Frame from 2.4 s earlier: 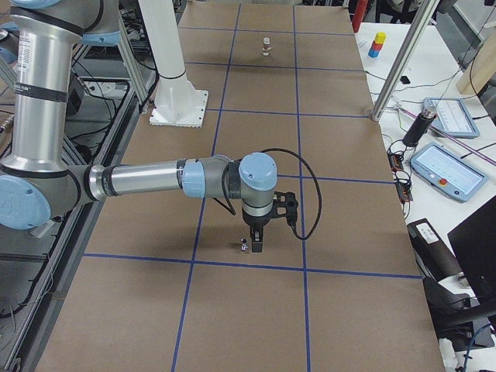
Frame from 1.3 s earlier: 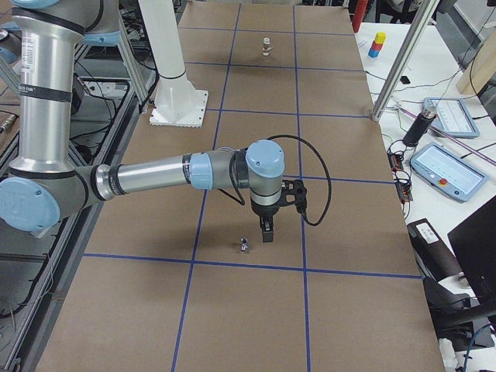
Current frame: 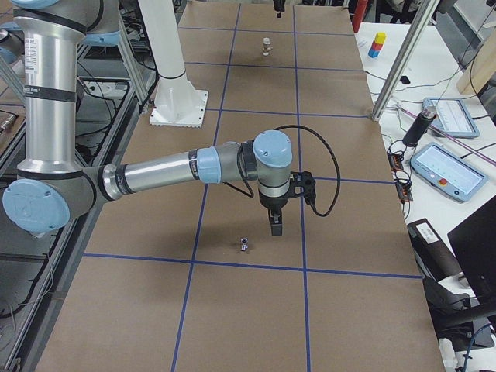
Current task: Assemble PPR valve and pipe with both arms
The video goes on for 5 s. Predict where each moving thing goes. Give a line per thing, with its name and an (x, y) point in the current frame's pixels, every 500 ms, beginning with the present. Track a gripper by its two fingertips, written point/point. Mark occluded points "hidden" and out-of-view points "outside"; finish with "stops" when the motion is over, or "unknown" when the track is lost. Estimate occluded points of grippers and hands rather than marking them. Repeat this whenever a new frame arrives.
white PPR valve: (267, 46) (267, 46) (267, 46) (267, 46) (266, 46) (265, 45) (271, 50) (275, 66) (278, 92) (278, 105) (277, 107)
robot's left gripper: (282, 15)/(279, 20) (274, 32)/(271, 39) (269, 40)/(266, 47) (268, 41)/(265, 49) (267, 43)/(265, 49) (265, 44)/(264, 48) (270, 44)/(269, 48) (274, 64)/(274, 69) (277, 93)/(278, 98) (277, 102)/(278, 107) (277, 102)/(278, 108)

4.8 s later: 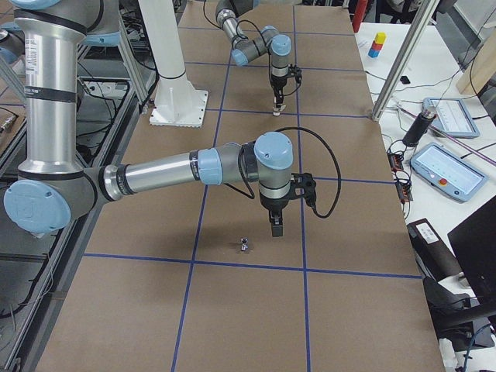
robot's left gripper: (277, 102)/(278, 108) (277, 100)/(278, 108) (277, 97)/(279, 109) (278, 89)/(279, 100) (285, 51)/(282, 61) (293, 10)/(287, 19) outside outside stops
robot's right gripper: (273, 206)/(277, 233) (273, 206)/(277, 232) (273, 206)/(277, 232) (273, 206)/(277, 232) (272, 203)/(278, 229) (271, 201)/(276, 227) (264, 203)/(269, 229) (255, 207)/(258, 230) (250, 221)/(252, 243) (242, 228)/(245, 247) (241, 234)/(243, 247)

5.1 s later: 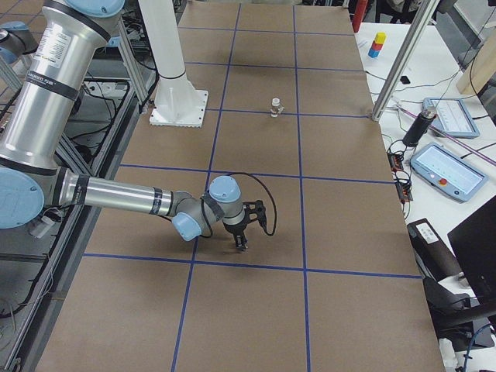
small metal pipe fitting: (244, 245) (244, 245) (244, 245) (247, 239) (256, 227) (269, 196) (282, 158) (284, 114) (280, 104) (277, 97) (274, 94)
robot's right gripper: (241, 234)/(243, 247) (242, 236)/(244, 248) (243, 238)/(245, 248) (244, 236)/(246, 243) (255, 221)/(256, 227) (268, 198)/(270, 204) (282, 152)/(282, 158) (284, 108)/(283, 113) (282, 87)/(281, 91) (277, 86)/(275, 89) (275, 90)/(273, 94)

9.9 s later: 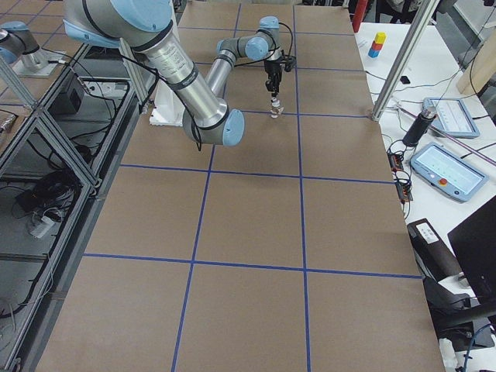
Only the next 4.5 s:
robot's left gripper: outside outside outside outside outside outside/(273, 1) outside/(273, 1) outside/(271, 0) outside outside
robot's right gripper: (276, 94)/(274, 97) (278, 89)/(272, 99) (288, 84)/(283, 95) (317, 88)/(315, 102) (332, 133)/(337, 150) (316, 191)/(322, 212) (296, 227)/(300, 253) (291, 228)/(294, 255) (289, 233)/(291, 260) (286, 236)/(287, 263)

